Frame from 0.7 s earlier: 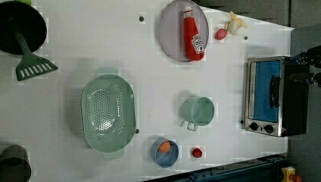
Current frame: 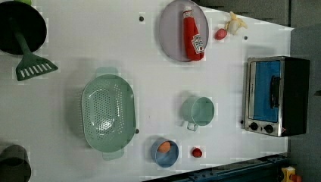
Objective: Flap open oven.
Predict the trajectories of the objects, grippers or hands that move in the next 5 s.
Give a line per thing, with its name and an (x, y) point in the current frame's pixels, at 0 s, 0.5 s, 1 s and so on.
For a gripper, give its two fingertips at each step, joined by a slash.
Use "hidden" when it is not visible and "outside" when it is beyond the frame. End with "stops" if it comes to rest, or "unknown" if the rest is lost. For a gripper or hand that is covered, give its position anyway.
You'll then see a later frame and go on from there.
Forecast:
blue oven door with black handle: (266, 91) (266, 91) (266, 91) (266, 91) (266, 91) (266, 91) (266, 91) (264, 91) (250, 90) (239, 90) (238, 90)
robot gripper: (317, 94)/(315, 93) (308, 98)/(306, 97) (299, 102)/(297, 101) (290, 106)/(288, 104) (284, 101)/(282, 99) (278, 96)/(275, 95) (276, 95)/(272, 94) (272, 94)/(268, 93) (248, 94)/(245, 93) (231, 93)/(227, 92) (231, 89)/(227, 87)

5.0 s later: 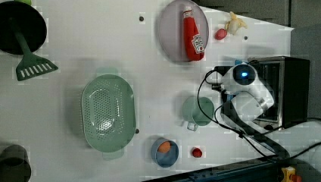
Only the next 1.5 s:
robot gripper: (231, 88)/(227, 86) (245, 75)/(242, 71) (272, 83)/(270, 78) (292, 99)/(290, 93)

